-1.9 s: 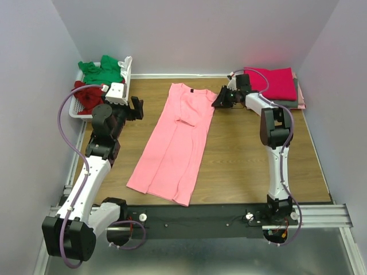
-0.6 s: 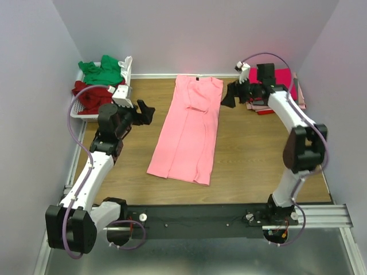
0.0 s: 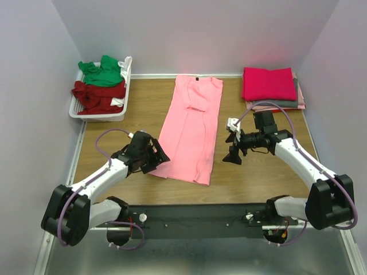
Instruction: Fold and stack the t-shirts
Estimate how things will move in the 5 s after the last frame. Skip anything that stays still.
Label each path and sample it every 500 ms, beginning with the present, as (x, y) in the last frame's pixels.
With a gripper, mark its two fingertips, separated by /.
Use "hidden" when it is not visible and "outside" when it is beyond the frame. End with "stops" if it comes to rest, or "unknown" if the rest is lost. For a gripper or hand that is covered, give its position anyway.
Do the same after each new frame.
robot's left gripper: (156, 167)/(168, 159) (152, 176)/(163, 166) (157, 172)/(159, 170) (158, 169)/(158, 169) (159, 167)/(159, 167) (159, 167)/(159, 167) (159, 166)/(159, 166) (160, 166)/(160, 166) (160, 166)/(160, 166) (160, 166)/(160, 166) (164, 160)/(164, 160)
robot's right gripper: (223, 159)/(225, 143) (218, 172)/(217, 155) (209, 190)/(203, 172) (209, 191)/(202, 173) (208, 197)/(200, 179) (205, 199)/(199, 182) (203, 191)/(200, 178) (201, 185)/(200, 179) (200, 180)/(200, 180) (202, 180)/(202, 180) (203, 174)/(203, 174)

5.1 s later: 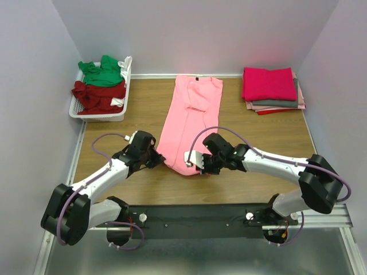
pink t-shirt: (190, 127) (192, 121) (192, 116) (193, 112) (193, 110) stops
robot's left gripper: (164, 158)/(164, 158) (166, 147)/(166, 147) (167, 125)/(167, 125) (168, 114)/(168, 114) (172, 106)/(172, 106) (173, 107)/(173, 107) (174, 102)/(174, 102) (175, 101)/(175, 101) (171, 102)/(180, 96) (152, 100)/(165, 97) (147, 134)/(160, 130)
robot's right gripper: (203, 171)/(203, 171) (205, 152)/(205, 152) (208, 133)/(208, 133) (209, 120)/(209, 120) (210, 115)/(210, 115) (211, 113)/(211, 113) (210, 107)/(210, 107) (211, 108)/(211, 108) (213, 107)/(218, 103) (213, 115)/(223, 102) (213, 146)/(221, 134)

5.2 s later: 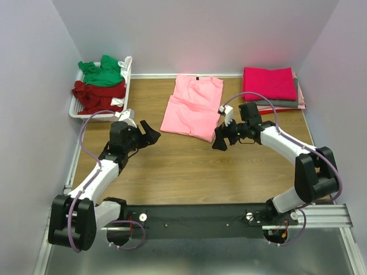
pink t-shirt: (193, 108) (193, 108) (194, 109) (197, 111) (199, 111) (200, 113) (200, 116) stops
robot's left gripper: (147, 137)/(159, 133) (147, 137)/(159, 134) (148, 137)/(160, 135) (165, 148)/(177, 145) (170, 142)/(179, 136) (171, 139)/(171, 139) (171, 143)/(171, 143) (165, 133)/(175, 133) (169, 113)/(179, 130) (170, 135)/(173, 153) (174, 143)/(175, 157)
robot's right gripper: (213, 146)/(222, 137) (208, 141)/(215, 140) (209, 141)/(209, 141) (219, 143)/(219, 143) (221, 144)/(221, 144) (224, 145)/(224, 145) (228, 149)/(228, 149) (231, 153)/(240, 147) (229, 152)/(231, 135) stops

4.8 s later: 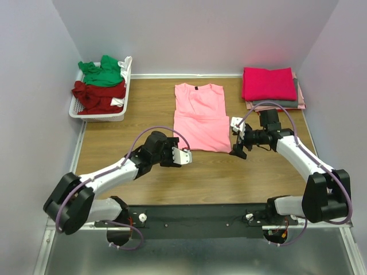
robot's left gripper: (173, 141)/(174, 156) (174, 143)/(175, 155) (177, 141)/(177, 145) (177, 140)/(177, 149) (178, 143)/(178, 149) (178, 147)/(178, 147) stops
robot's right gripper: (229, 153)/(232, 135) (228, 154)/(231, 137) (228, 160)/(230, 143) (226, 160)/(226, 142) (226, 157)/(227, 140) (225, 152)/(225, 137) (223, 146)/(224, 139) (225, 150)/(226, 134) (224, 156)/(224, 143) (223, 150)/(223, 143) (226, 151)/(227, 138)

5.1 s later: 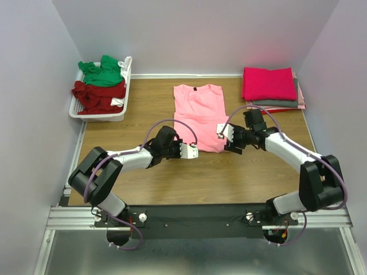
pink t-shirt: (201, 119) (201, 119) (201, 119) (201, 121) (203, 127) (206, 134) (208, 140) (208, 138) (208, 137) (207, 139) (207, 145)
robot's left gripper: (180, 148)/(180, 148) (180, 148)/(180, 148) (180, 148)/(180, 148) (180, 148)/(180, 148) (181, 151)/(181, 151) (185, 158)/(185, 158) (191, 174)/(191, 174) (189, 175)/(189, 175) (187, 166)/(187, 166) (182, 140)/(182, 140) (183, 140)/(183, 140)
robot's right gripper: (227, 150)/(228, 136) (226, 158)/(225, 148) (225, 156)/(224, 147) (224, 150)/(224, 149) (225, 151)/(225, 151) (231, 160)/(231, 160) (238, 170)/(238, 170) (239, 167)/(239, 167) (236, 155)/(236, 155) (232, 137)/(232, 137) (232, 139)/(232, 139)

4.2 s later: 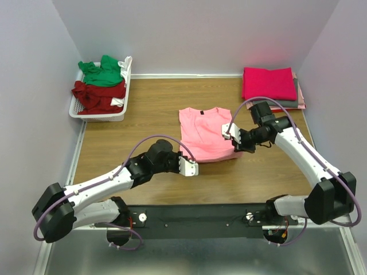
pink t-shirt: (208, 136) (207, 141) (207, 147) (206, 152) (206, 152) (206, 146) (205, 141) (203, 140) stops
robot's left gripper: (185, 158)/(185, 158) (182, 136)/(182, 136) (186, 152)/(186, 152) (196, 181)/(196, 181) (192, 173)/(192, 173) (179, 144)/(179, 144) (176, 129)/(176, 129) (176, 128)/(176, 128) (168, 111)/(175, 123) (135, 94)/(154, 101) (128, 112)/(149, 118)
robot's right gripper: (235, 150)/(235, 150) (231, 133)/(231, 133) (234, 152)/(234, 152) (240, 169)/(240, 169) (237, 155)/(237, 155) (224, 127)/(224, 127) (220, 115)/(220, 115) (216, 114)/(216, 114) (215, 108)/(221, 100) (219, 115)/(231, 110) (215, 126)/(227, 124)

